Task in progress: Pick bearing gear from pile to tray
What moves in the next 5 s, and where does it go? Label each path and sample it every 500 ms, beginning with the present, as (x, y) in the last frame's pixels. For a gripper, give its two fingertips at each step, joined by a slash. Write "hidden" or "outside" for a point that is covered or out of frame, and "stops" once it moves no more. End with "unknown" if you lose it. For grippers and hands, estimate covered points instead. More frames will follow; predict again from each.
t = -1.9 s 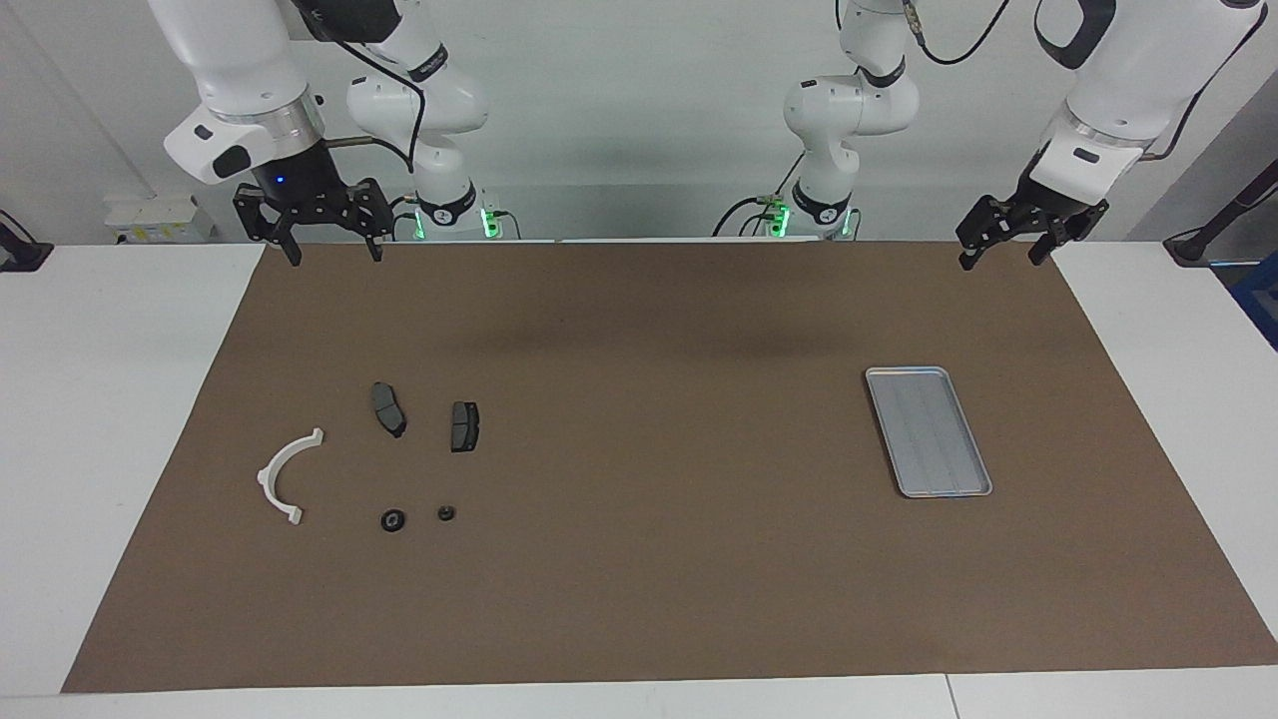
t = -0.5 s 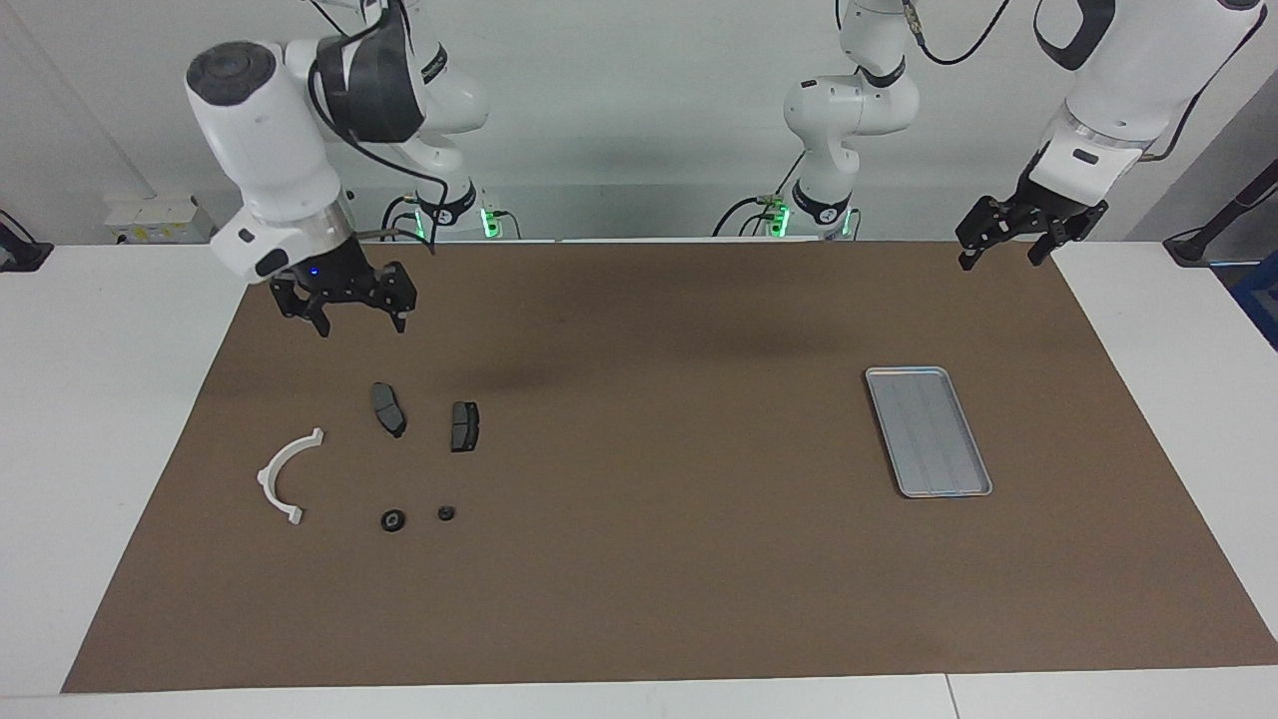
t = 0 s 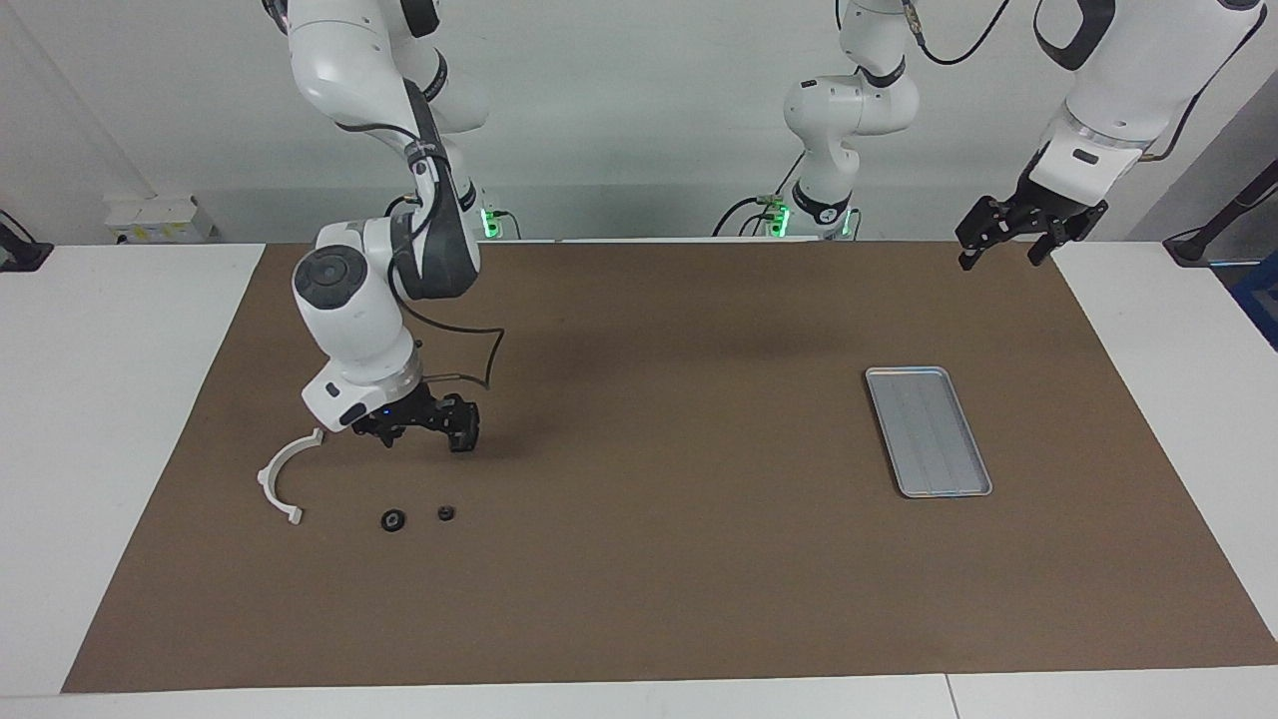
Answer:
small black bearing gear: (445, 513) (445, 513) (445, 513) (445, 513) (445, 513) (447, 476) (593, 372) (670, 364) (691, 388) (682, 407) (679, 406)
robot's left gripper: (970, 264)/(1034, 258) (970, 264)/(1034, 258) (970, 264)/(1034, 258) (970, 264)/(1034, 258) (970, 264)/(1034, 258) (971, 263)/(1035, 258) (969, 260)/(1033, 255) (965, 262)/(1028, 256) (962, 278)/(1023, 272) (955, 287)/(1016, 281) (953, 291)/(1012, 285)
robot's right gripper: (392, 443)/(453, 442) (408, 495)/(466, 496) (414, 506)/(470, 510) (429, 510)/(458, 513) (435, 514)/(449, 515) (429, 488)/(444, 489) (580, 361)/(595, 366) (676, 344)/(690, 350) (683, 400)/(695, 406) (676, 405)/(687, 411) (654, 395)/(687, 413)

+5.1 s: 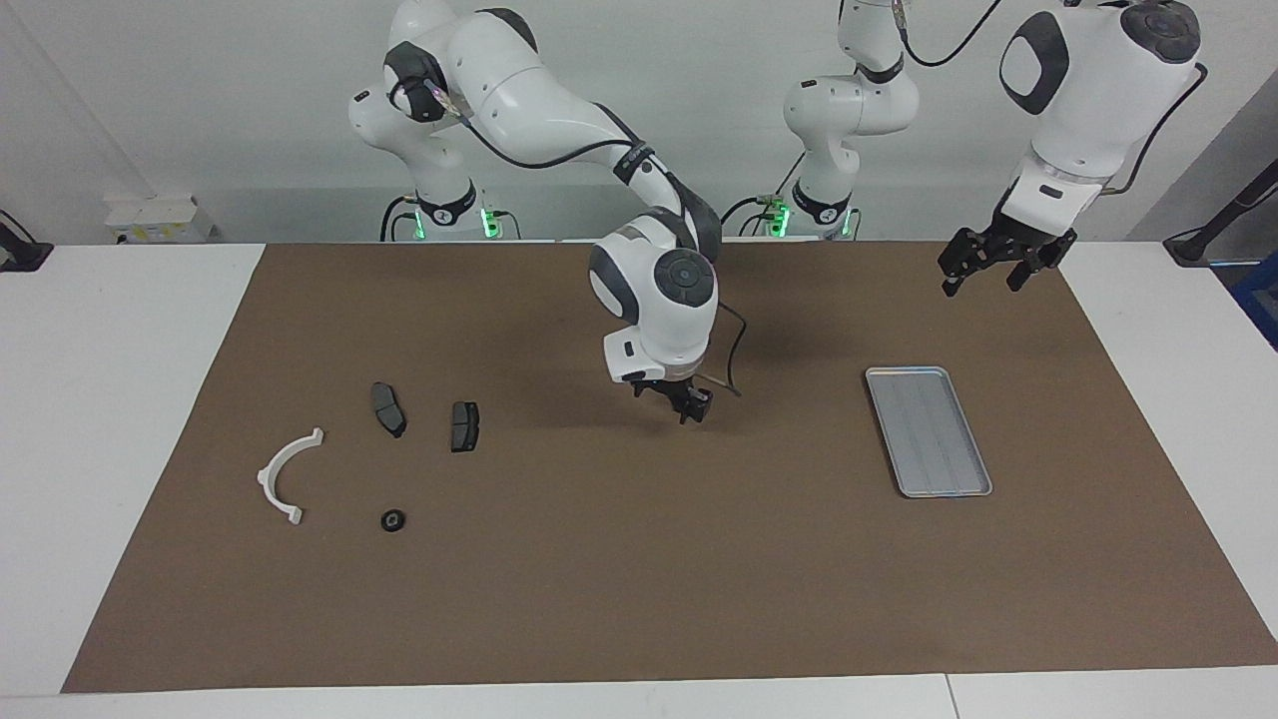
small black bearing gear: (679, 405) (679, 405) (679, 405) (679, 405) (679, 405) (679, 405) (679, 405) (679, 405) (679, 405) (694, 408) (781, 418)
larger black bearing gear: (393, 519) (393, 519) (393, 519) (393, 519) (393, 519) (393, 518) (378, 482) (363, 446) (346, 400) (327, 335) (351, 335)
robot's left gripper: (953, 291)/(1012, 285) (808, 294)/(866, 283) (706, 375)/(762, 365) (673, 409)/(725, 397) (667, 411)/(713, 401) (663, 407)/(708, 398) (654, 403)/(698, 393) (660, 408)/(705, 398) (662, 411)/(703, 402) (679, 415)/(692, 413) (828, 421)/(842, 417)
robot's right gripper: (643, 396)/(682, 418) (486, 424)/(547, 438) (350, 474)/(416, 474) (356, 508)/(416, 508) (360, 518)/(419, 518) (372, 523)/(412, 523) (380, 525)/(403, 525) (369, 504)/(392, 503) (332, 394)/(360, 393) (315, 337)/(344, 336) (325, 336)/(354, 335)

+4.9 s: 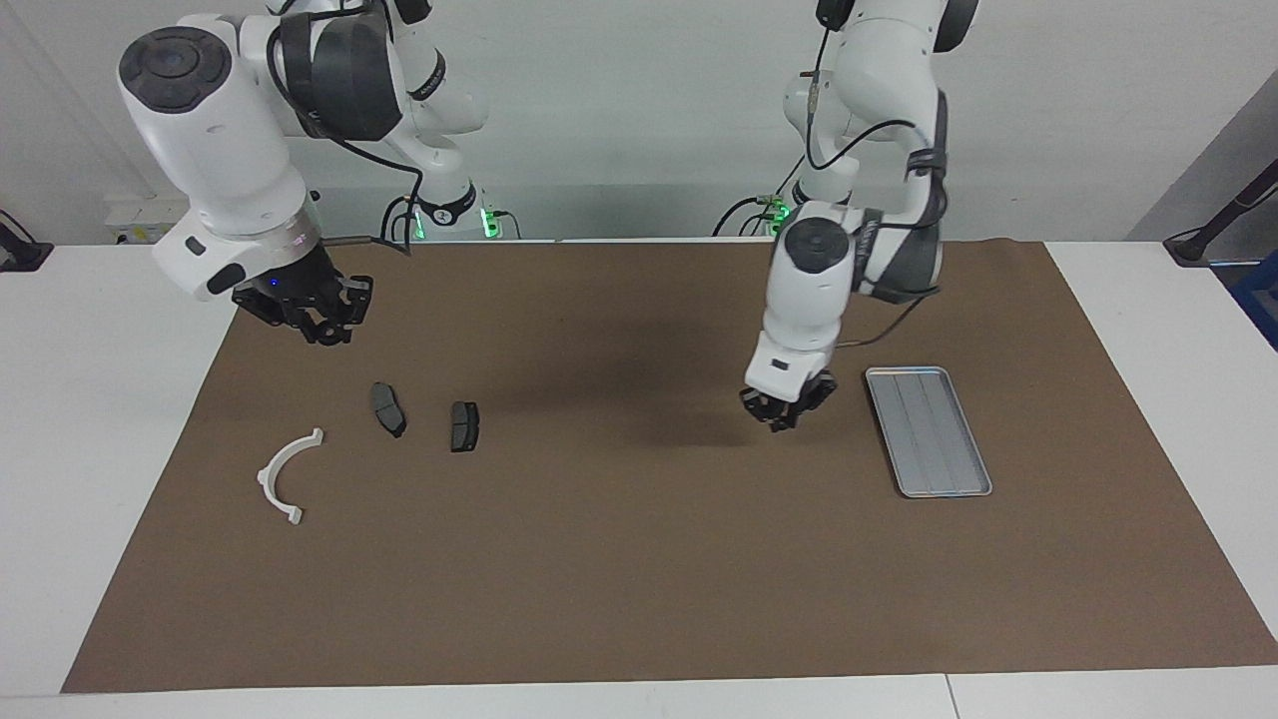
small black bearing gear: (771, 421) (821, 407) (871, 393) (919, 379) (912, 395) stops
larger black bearing gear: (327, 334) (438, 340) (548, 347) (653, 355) (677, 390) stops
robot's left gripper: (771, 429)/(785, 425) (974, 391)/(990, 390) (929, 387)/(942, 387) (917, 385)/(930, 384) (912, 400)/(925, 400) (907, 404)/(920, 404) (912, 383)/(958, 383) (755, 360)/(812, 353) (667, 363)/(720, 356) (664, 393)/(715, 386) (662, 404)/(713, 397)
robot's right gripper: (316, 336)/(345, 336) (454, 316)/(481, 319) (609, 314)/(632, 321) (639, 357)/(659, 364) (669, 395)/(687, 401) (669, 398)/(689, 406) (628, 406)/(677, 427) (510, 425)/(568, 440) (439, 440)/(501, 446) (409, 446)/(472, 449) (358, 416)/(426, 412)

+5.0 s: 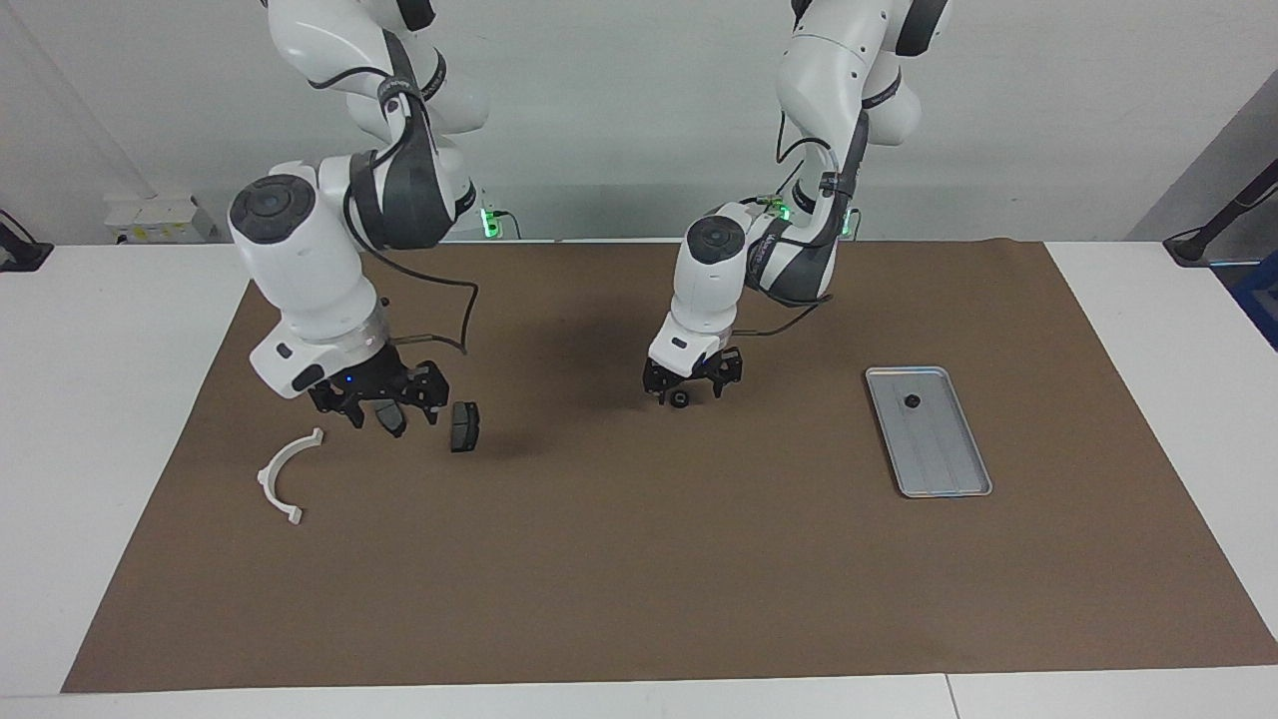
larger black bearing gear: (679, 397) (679, 397) (679, 397) (683, 401) (839, 384) (959, 393) (959, 430) (938, 451) stops
robot's left gripper: (662, 403)/(713, 396) (659, 405)/(710, 398) (661, 405)/(710, 398) (675, 409)/(693, 406) (796, 408)/(817, 406) (993, 382)/(1016, 382) (948, 441)/(969, 442) (933, 464)/(954, 464) (926, 464)/(949, 464) (938, 429)/(996, 430) (1033, 298)/(1098, 292)
robot's right gripper: (362, 421)/(430, 418) (322, 316)/(396, 312) (321, 264)/(394, 261) (321, 264)/(394, 261) (320, 257)/(393, 253) (316, 254)/(390, 250) (316, 254)/(390, 250) (313, 254)/(388, 250) (301, 253)/(376, 251) stops

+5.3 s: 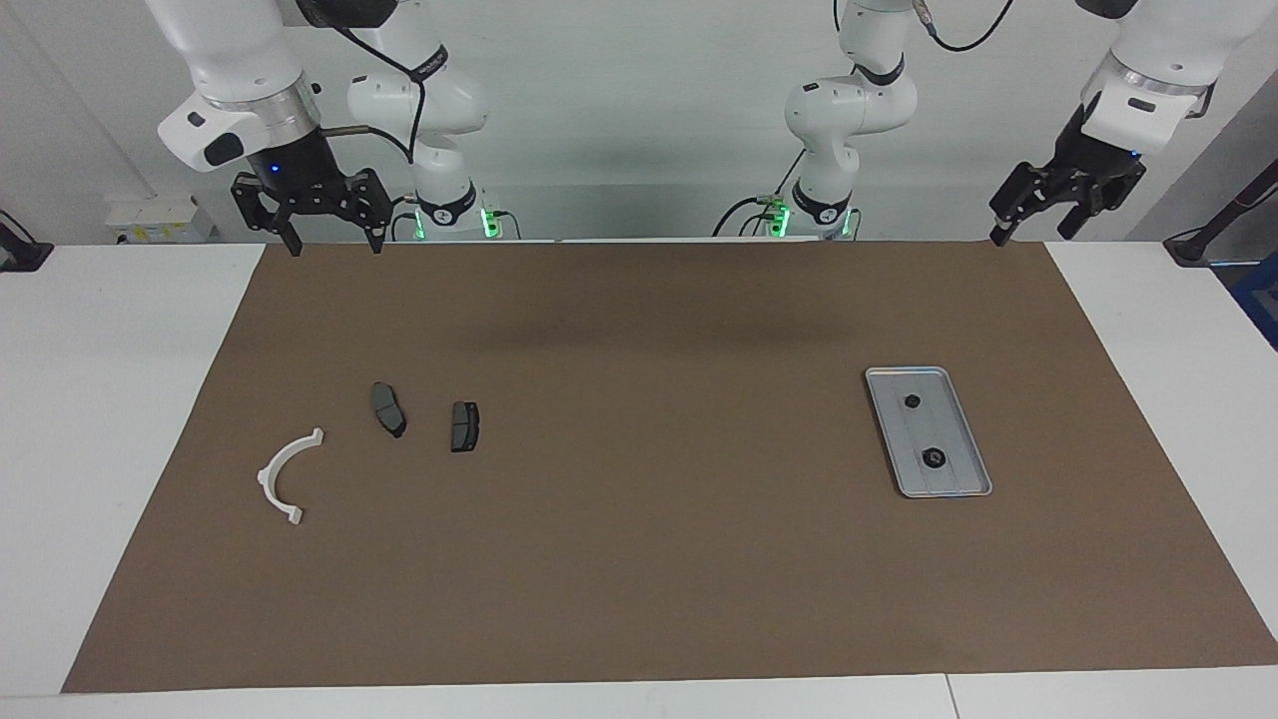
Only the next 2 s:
robot's left gripper: (1001, 238)/(1064, 232) (970, 220)/(1030, 214) (969, 228)/(1030, 221) (947, 235)/(1009, 232) (950, 235)/(1012, 232)

